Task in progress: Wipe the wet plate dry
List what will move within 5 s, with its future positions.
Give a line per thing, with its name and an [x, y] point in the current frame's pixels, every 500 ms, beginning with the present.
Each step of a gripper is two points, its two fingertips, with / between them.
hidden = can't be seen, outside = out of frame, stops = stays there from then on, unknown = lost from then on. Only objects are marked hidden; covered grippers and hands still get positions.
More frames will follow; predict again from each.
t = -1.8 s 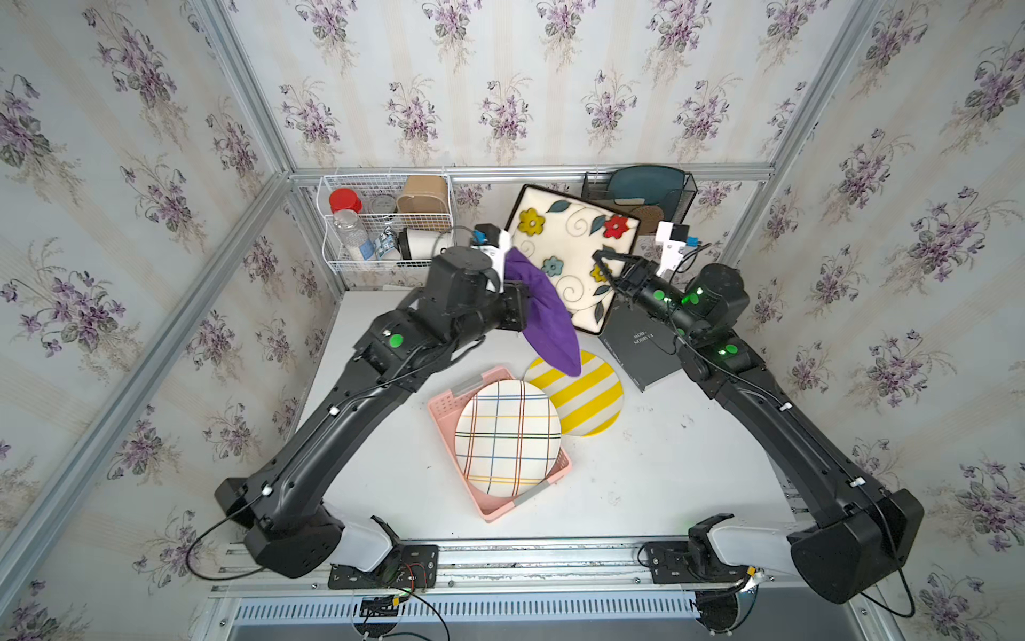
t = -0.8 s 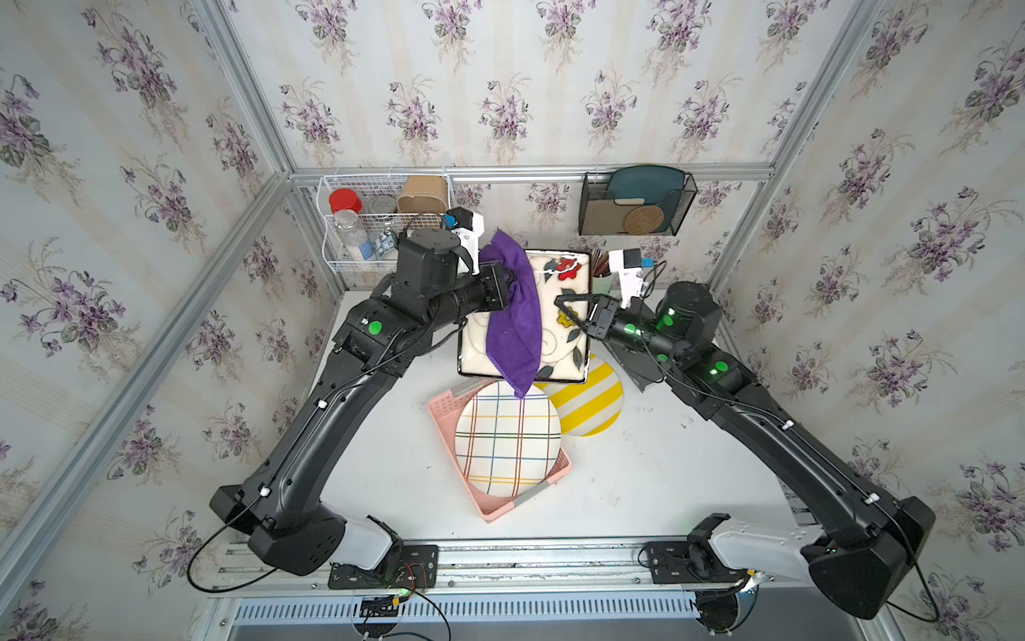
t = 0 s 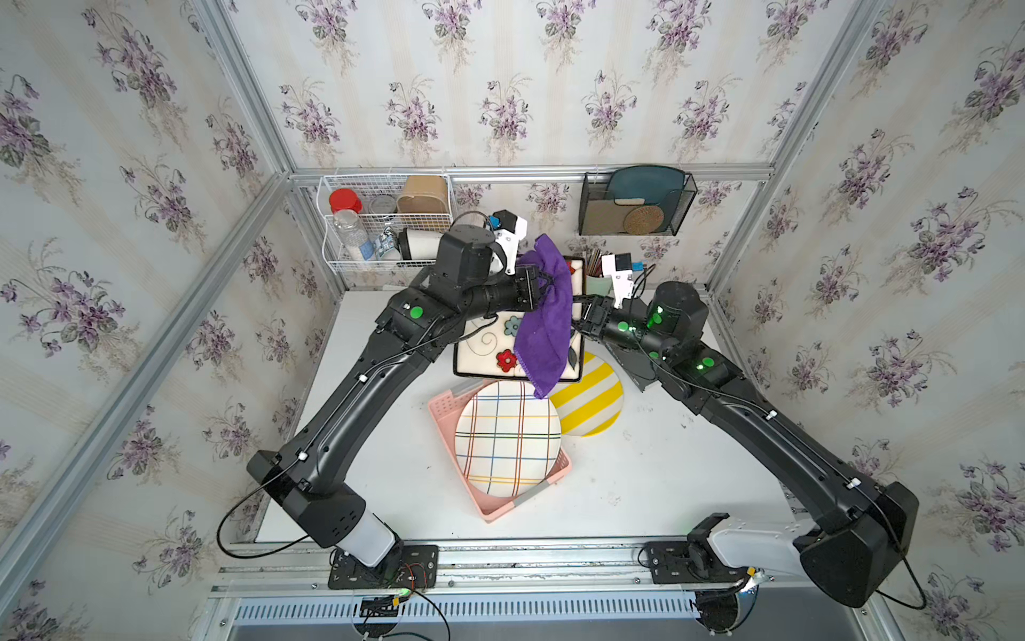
square floral plate: [519, 317] [608, 235] [603, 205] [593, 187] [591, 179] [602, 167] [627, 176] [620, 280] [609, 353] [592, 383] [583, 391]
purple cloth: [544, 316] [520, 240] [553, 232] [578, 237] hidden [556, 219] [569, 285] [537, 292] [530, 298] [523, 305] [493, 326]
robot's left gripper: [548, 280]/[550, 280] [519, 227]/[520, 226] [542, 184]/[541, 183] [570, 177]/[569, 175] [610, 177]/[609, 176] [596, 179]/[595, 178] [564, 265]/[564, 265] [546, 280]/[548, 280] [528, 286]/[530, 286] [527, 287]/[529, 287] [502, 303]/[504, 303]
robot's right gripper: [554, 299]/[556, 301] [659, 235]/[656, 238] [625, 226]/[619, 228] [660, 190]/[653, 190] [649, 179]/[642, 177] [636, 175]/[629, 175] [663, 195]/[660, 198] [636, 268]/[636, 271] [637, 356]/[639, 360] [613, 376]/[615, 379] [603, 377]/[622, 395]

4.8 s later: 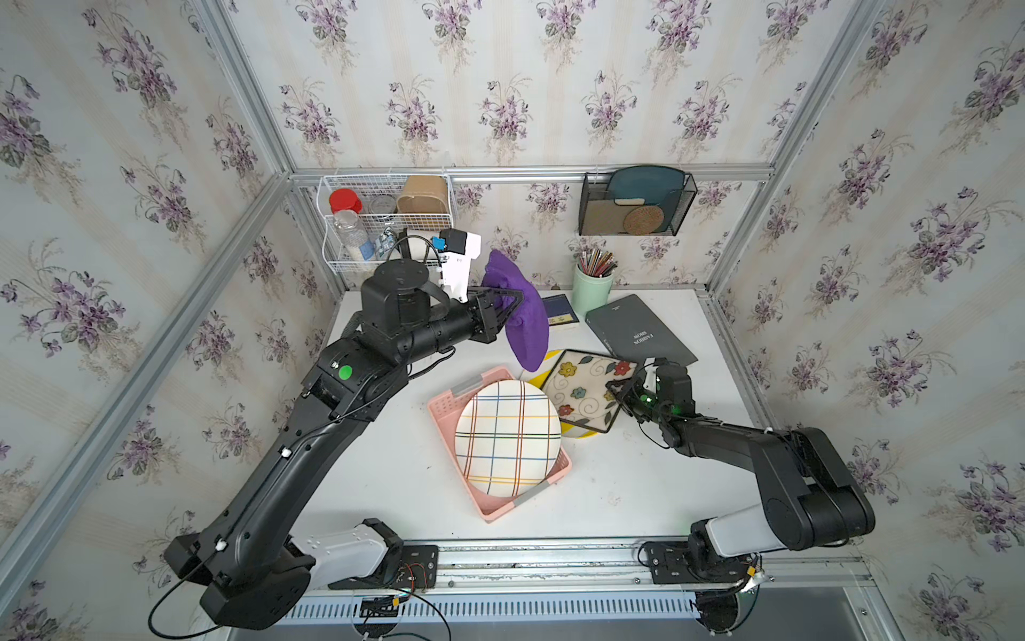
round white plaid plate: [508, 437] [508, 437] [508, 437] [502, 439] [501, 421] [496, 348] [490, 327] [508, 301] [499, 315] [513, 298] [527, 282]
purple cloth: [519, 309] [463, 345] [440, 385] [434, 383] [442, 377] [472, 392] [487, 335] [509, 322] [510, 305] [497, 293] [483, 281]
robot's left gripper: [520, 294]/[521, 294] [468, 332]/[470, 332] [438, 369]/[441, 369] [434, 369]/[437, 369] [443, 367]/[445, 366] [483, 365]/[485, 365] [497, 300]/[499, 299] [518, 287]/[519, 287] [512, 264]/[513, 264] [521, 275]/[523, 274] [514, 264]/[516, 264]
robot's right gripper: [608, 384]/[612, 389] [620, 360]/[649, 378] [560, 391]/[574, 391] [532, 408]/[543, 405] [535, 390]/[537, 390] [547, 329]/[548, 329] [548, 316]/[549, 316] [566, 297]/[568, 297] [565, 299]/[566, 299] [590, 277]/[591, 277] [586, 280]/[587, 281]

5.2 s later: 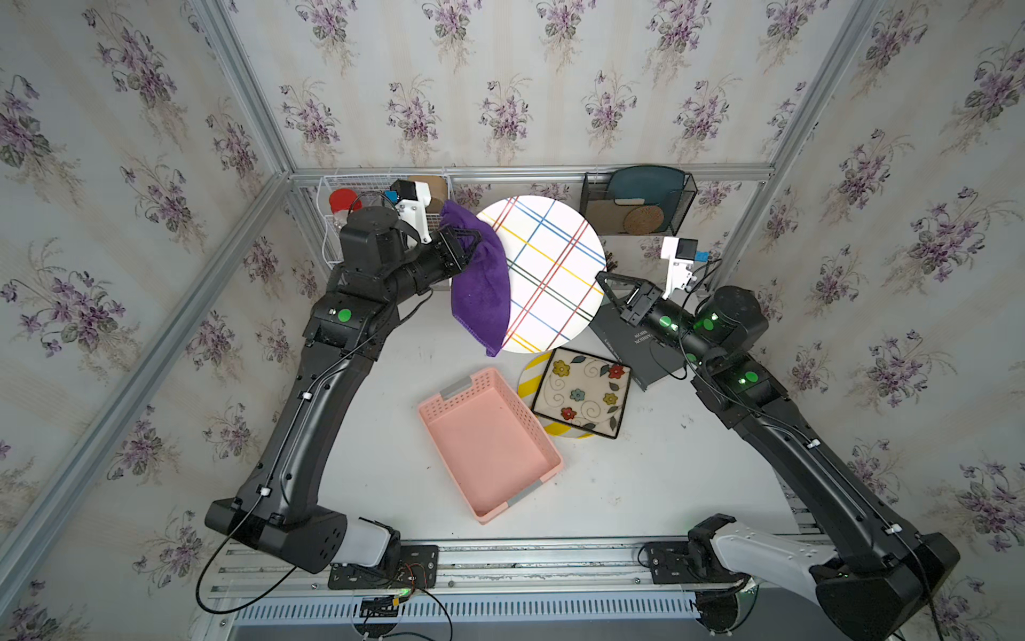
round white plaid plate: [533, 274] [569, 236] [588, 209] [568, 197] [577, 153] [563, 169] [588, 147] [580, 157] [553, 234] [512, 289] [486, 313]
purple cloth: [477, 276] [474, 261] [479, 236] [520, 203] [580, 244] hidden [558, 196] [539, 245] [469, 273] [485, 287] [503, 301]
robot's left gripper: [479, 235]/[480, 234] [493, 243]/[495, 243] [474, 213]/[474, 211] [520, 170]/[519, 169] [538, 182]/[537, 181] [588, 178]/[587, 177] [546, 150]/[544, 149] [527, 211]/[527, 210] [491, 259]/[493, 259] [508, 291]/[510, 291] [504, 249]/[507, 249]
robot's right gripper: [597, 275]/[598, 276] [624, 256]/[624, 257] [671, 228]/[670, 229] [630, 228]/[629, 229] [656, 188]/[655, 189] [645, 176]/[644, 176] [619, 212]/[618, 213] [672, 164]/[670, 165] [618, 235]/[617, 236] [574, 270]/[575, 271] [551, 282]/[551, 283]

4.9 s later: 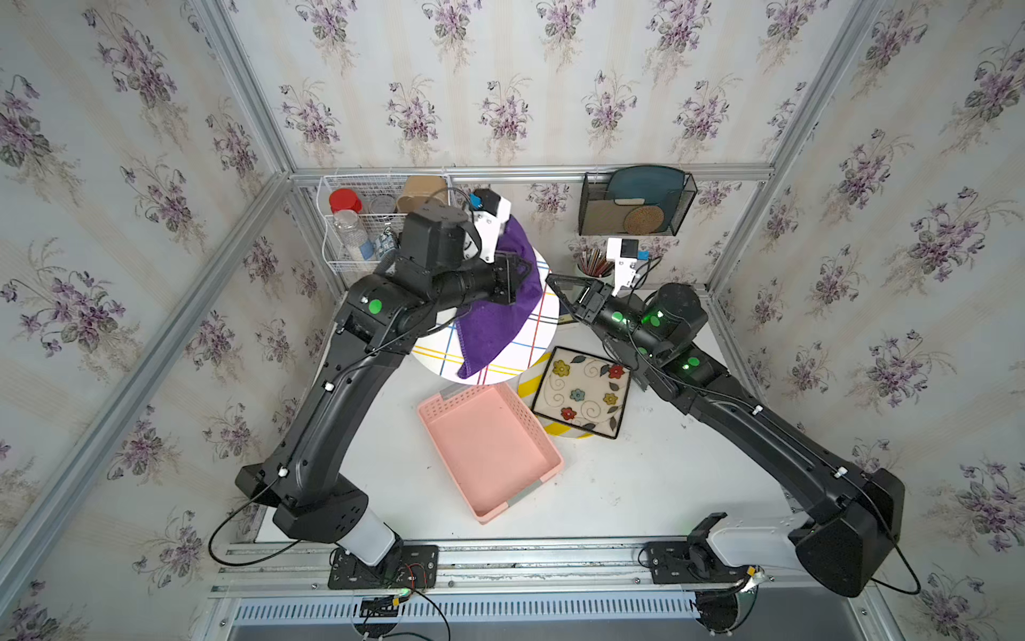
round white plaid plate: [485, 312] [495, 306] [518, 268] [540, 254] [572, 221] [571, 199] [571, 177] [570, 156] [595, 207] [602, 303] [608, 348]
purple cloth: [501, 300] [510, 300] [510, 276] [496, 237] [445, 207] [490, 223] [534, 240] [578, 256] [493, 281] [461, 288] [456, 303]
robot's left gripper: [528, 264]/[530, 264] [570, 287]/[572, 288] [511, 263]/[513, 263] [443, 197]/[445, 197] [436, 183]/[436, 182] [522, 173]/[521, 172] [516, 168]/[514, 167] [561, 220]/[561, 219] [480, 260]/[482, 260] [462, 274]/[463, 273] [457, 289]/[459, 289]
robot's right gripper: [549, 277]/[550, 278] [553, 276]/[553, 277] [578, 257]/[578, 258] [631, 239]/[631, 241] [651, 223]/[650, 224] [624, 210]/[623, 211] [638, 197]/[637, 198] [649, 167]/[648, 169] [673, 212]/[672, 214] [668, 305]/[668, 306] [666, 345]/[667, 346]

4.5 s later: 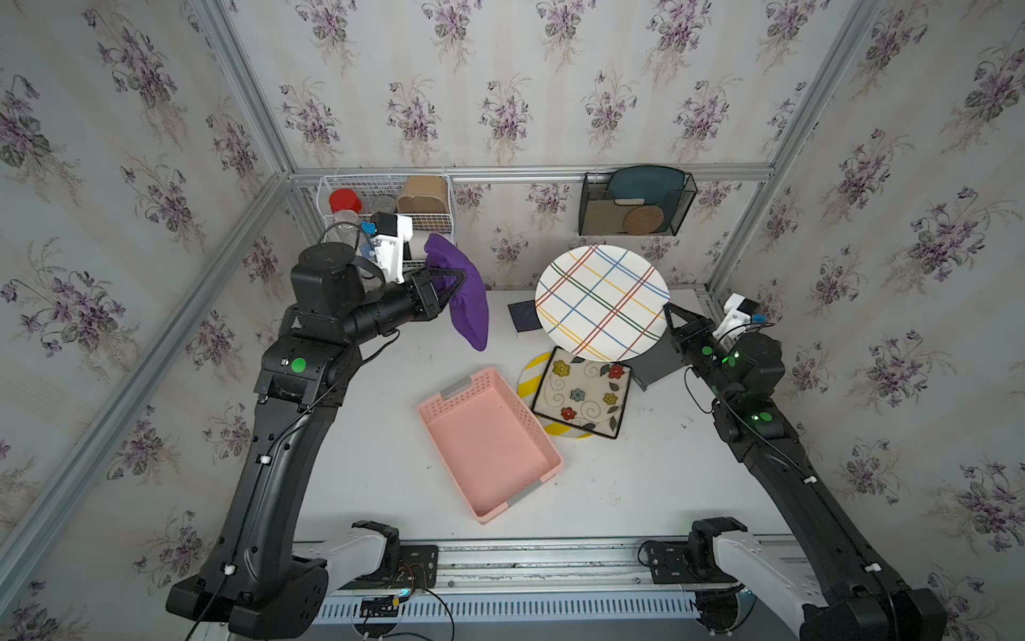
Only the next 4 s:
round white plaid plate: [602, 303] [608, 348] [598, 387] [594, 396] stops
purple cloth: [461, 288] [456, 303] [454, 311] [475, 316] [496, 323] [493, 345] stops
pink plastic basket: [490, 444] [490, 444] [490, 444] [490, 444] [490, 444] [490, 444] [490, 444] [469, 421] [434, 413]
robot's left gripper: [462, 274]/[463, 273] [457, 289]/[459, 289] [454, 297]/[456, 297] [468, 296]/[470, 295] [497, 310]/[511, 309] [461, 337]/[496, 334] [397, 405]/[431, 406] [396, 371]/[429, 372] [388, 372]/[422, 372]
robot's right gripper: [668, 305]/[668, 306] [666, 345]/[667, 346] [650, 383]/[651, 384] [645, 366]/[671, 387] [657, 333]/[686, 353] [660, 348]/[692, 366] [665, 392]/[705, 404] [663, 367]/[703, 376] [659, 362]/[699, 369]

